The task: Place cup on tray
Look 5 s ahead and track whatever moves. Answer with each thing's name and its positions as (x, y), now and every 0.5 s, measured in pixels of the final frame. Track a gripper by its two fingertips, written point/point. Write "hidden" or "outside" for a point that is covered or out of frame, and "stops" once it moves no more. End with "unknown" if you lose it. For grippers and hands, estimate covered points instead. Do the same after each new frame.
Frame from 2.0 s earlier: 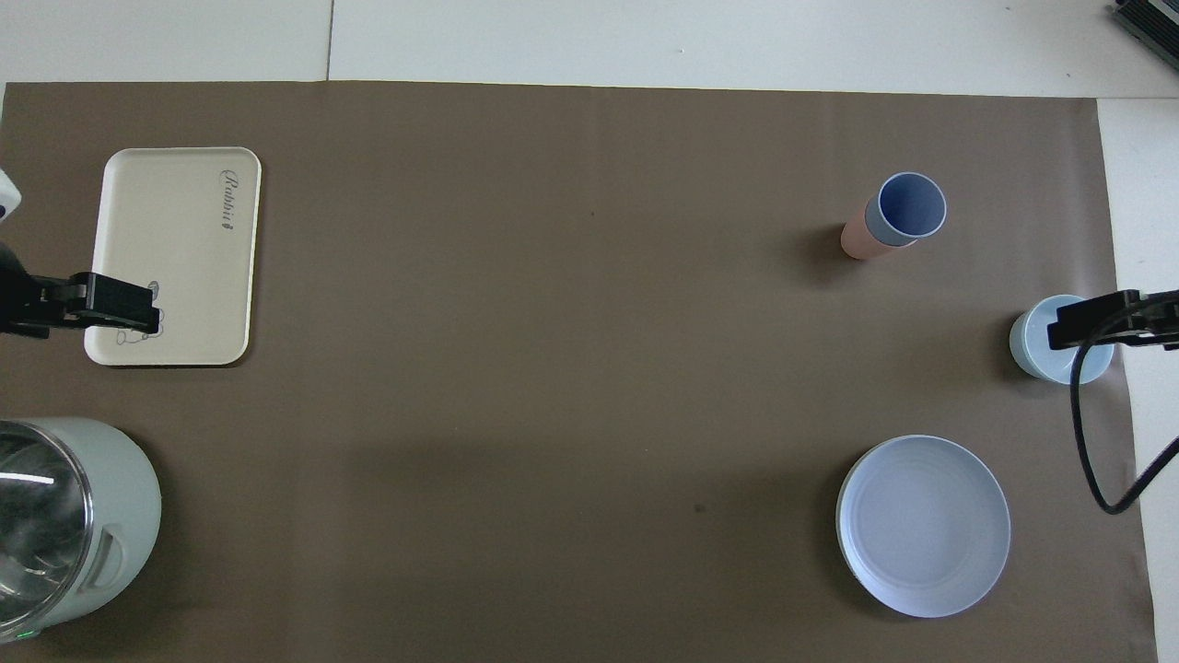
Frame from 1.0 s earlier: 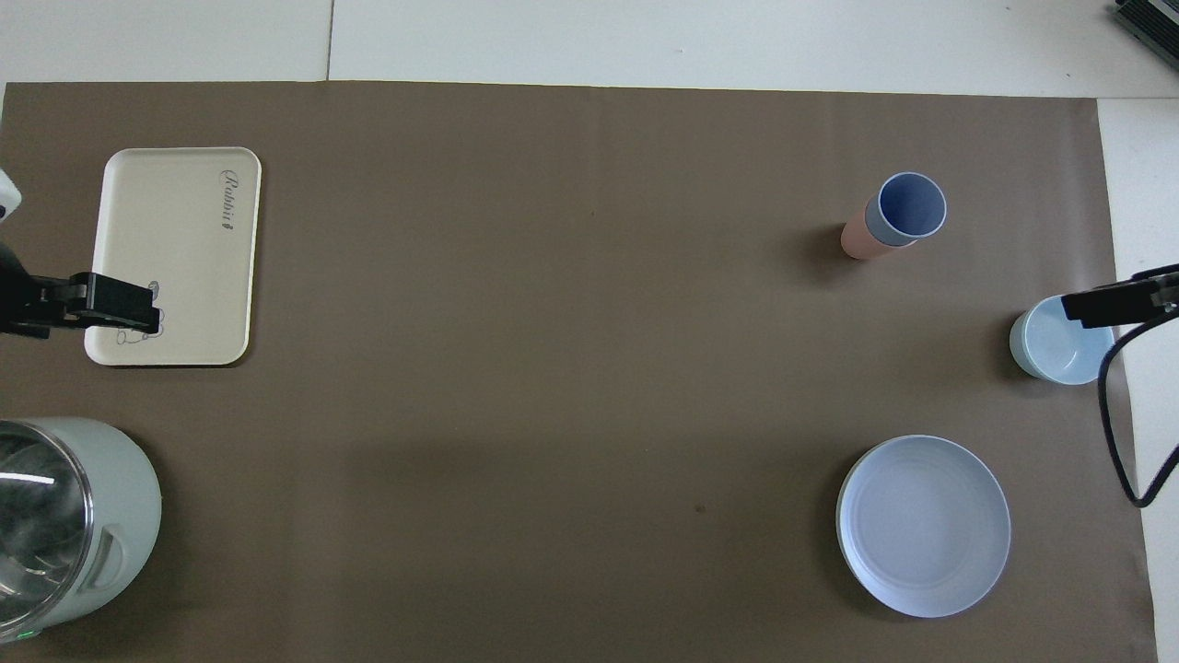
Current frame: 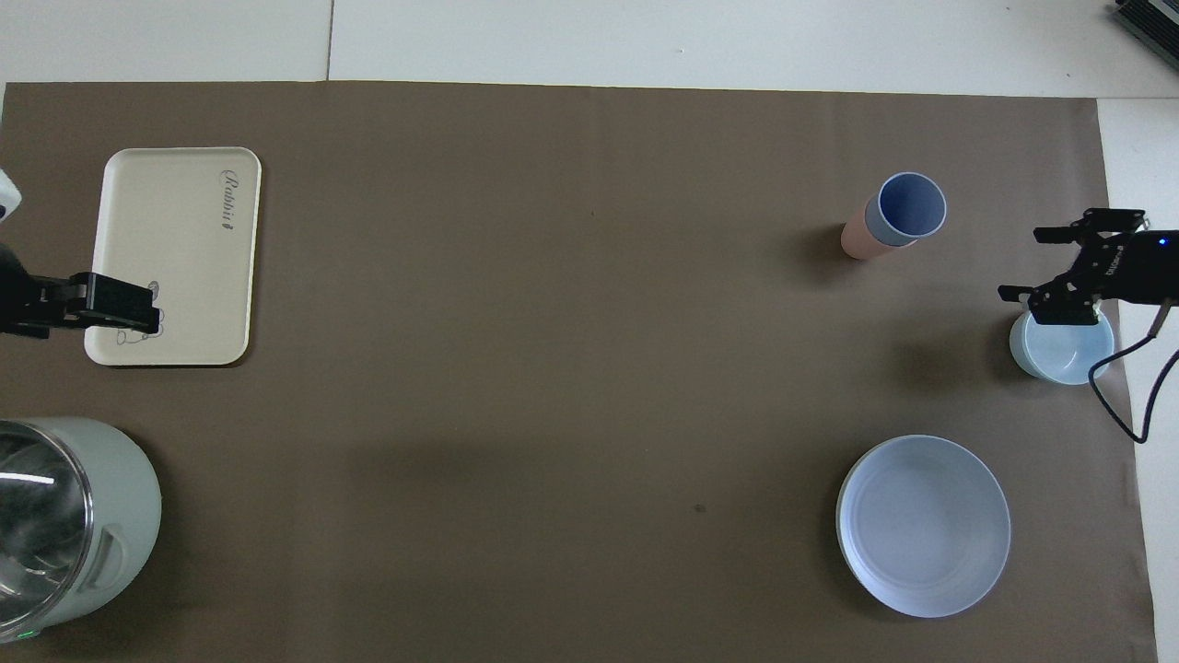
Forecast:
blue cup: (895, 215) (895, 215) (895, 215) (895, 215) (895, 215) (895, 215) (893, 212) (891, 211) (883, 209) (878, 209) (873, 201)
robot's left gripper: (151, 321)/(48, 327) (151, 321)/(48, 327) (151, 321)/(48, 327) (151, 321)/(48, 327) (155, 321)/(53, 327) (154, 322)/(52, 328) (154, 320)/(51, 326) (161, 310)/(59, 314) (168, 307)/(66, 310) (175, 301)/(75, 304) (368, 269)/(280, 272)
robot's right gripper: (1042, 236)/(1007, 290) (959, 245)/(935, 293) (920, 228)/(898, 277) (911, 216)/(888, 266) (909, 210)/(886, 261) (909, 202)/(884, 252) (896, 199)/(869, 247) (886, 195)/(859, 244) (874, 195)/(849, 243) (861, 197)/(839, 241) (863, 193)/(841, 236)

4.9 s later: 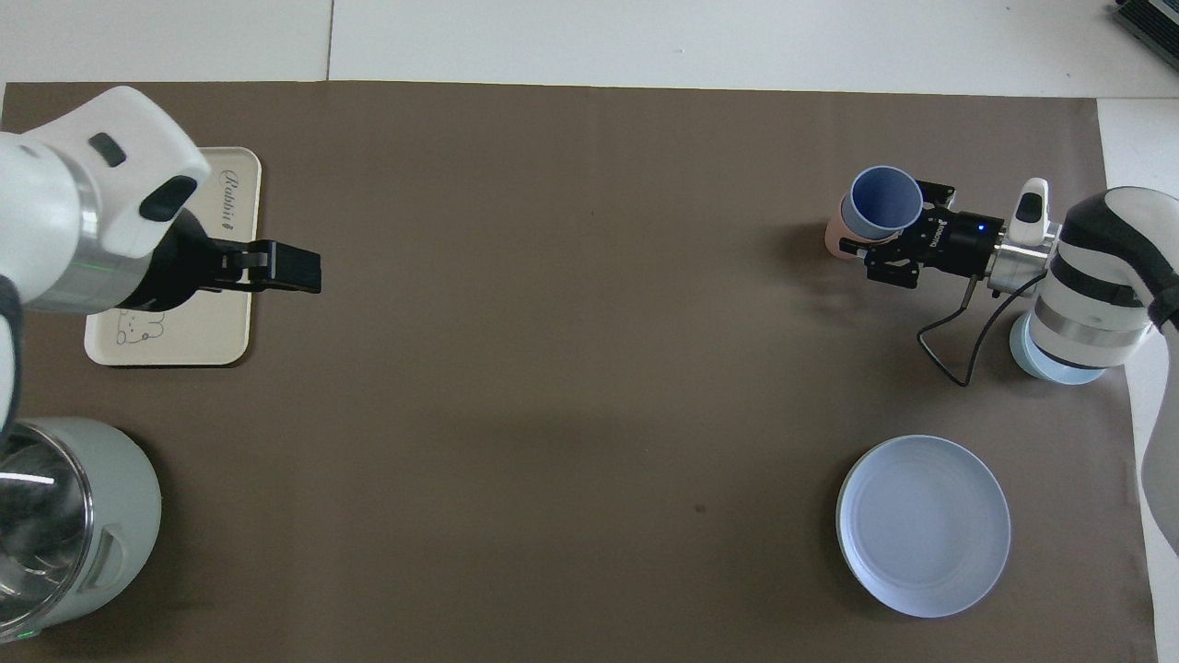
blue cup: (877, 208) (860, 172) (803, 160) (709, 179) (693, 186) (691, 189) (692, 188) (693, 189) (599, 134) (301, 75) (125, 140)
pink cup: (866, 219) (852, 187) (799, 177) (708, 194) (697, 199) (695, 202) (696, 203) (696, 203) (696, 204) (793, 182) (895, 195)
robot's left gripper: (314, 279)/(222, 280) (537, 214)/(462, 227) (576, 182)/(504, 199) (666, 173)/(605, 194) (659, 165)/(613, 185) (658, 172)/(631, 185) (647, 181)/(644, 183) (647, 180)/(644, 181) (536, 116)/(533, 118) (220, 59)/(217, 61) (24, 124)/(21, 126)
robot's right gripper: (862, 196)/(840, 240) (854, 163)/(830, 211) (806, 157)/(775, 208) (723, 175)/(686, 224) (714, 183)/(677, 234) (712, 186)/(675, 238) (714, 186)/(677, 237) (714, 186)/(677, 238) (714, 186)/(677, 237) (796, 160)/(757, 209) (913, 172)/(886, 218)

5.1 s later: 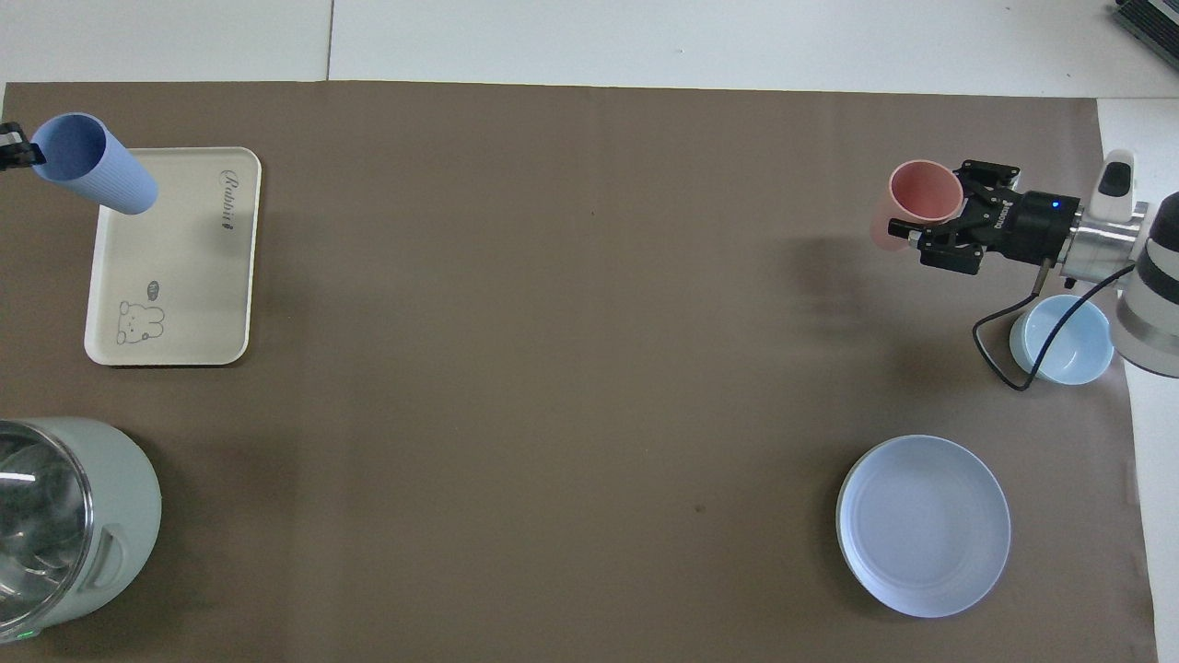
blue cup: (94, 162) (121, 194) (146, 218) stops
pink cup: (917, 201) (898, 204) (890, 206) (884, 213) (882, 218) stops
robot's left gripper: (32, 152)/(29, 153) (79, 200)/(76, 201) (97, 200)/(61, 209) (113, 169)/(30, 177) (207, 225)/(114, 227) (161, 308)/(52, 312) (141, 295)/(32, 300) (140, 298)/(34, 303) (145, 311)/(41, 316) stops
robot's right gripper: (913, 178)/(888, 222) (894, 179)/(872, 219) (888, 182)/(867, 221) (880, 191)/(860, 230) (882, 190)/(860, 237) (885, 188)/(866, 238) (913, 161)/(892, 216) (956, 140)/(921, 192) (1032, 167)/(959, 201) (1116, 254)/(1017, 257) outside/(1085, 302)

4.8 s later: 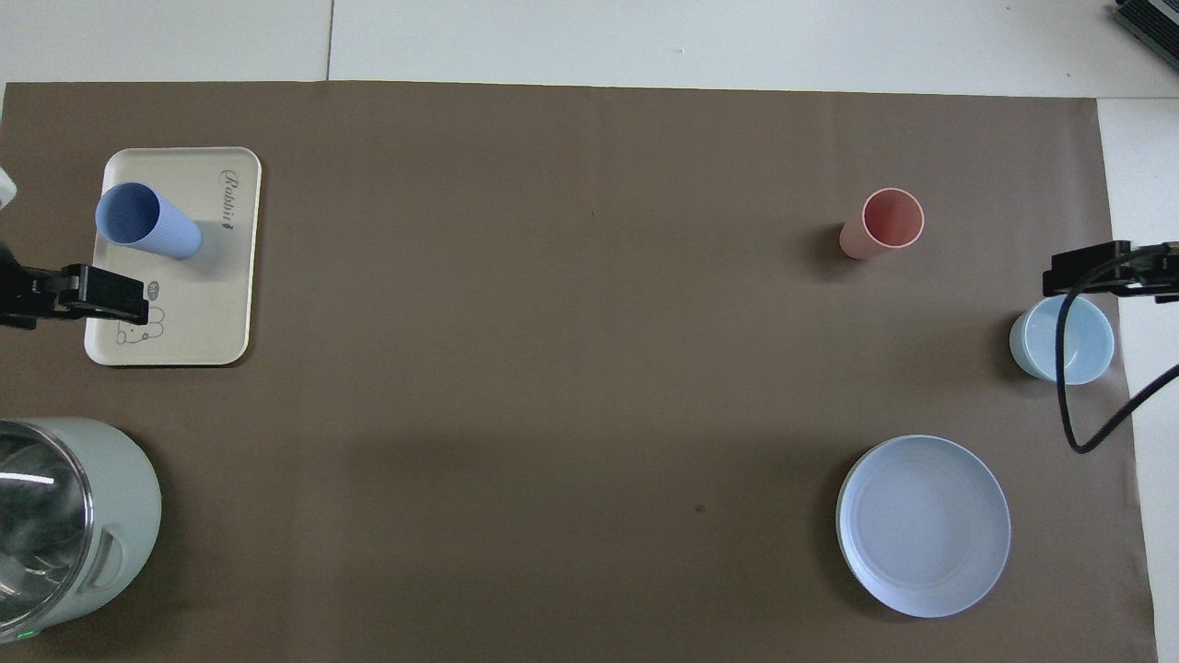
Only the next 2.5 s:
robot's right gripper: (1166, 295)/(1060, 287) (1163, 324)/(1058, 316) (1145, 328)/(1040, 322) (1156, 342)/(1049, 334) (1159, 337)/(1053, 335) outside/(1103, 336)

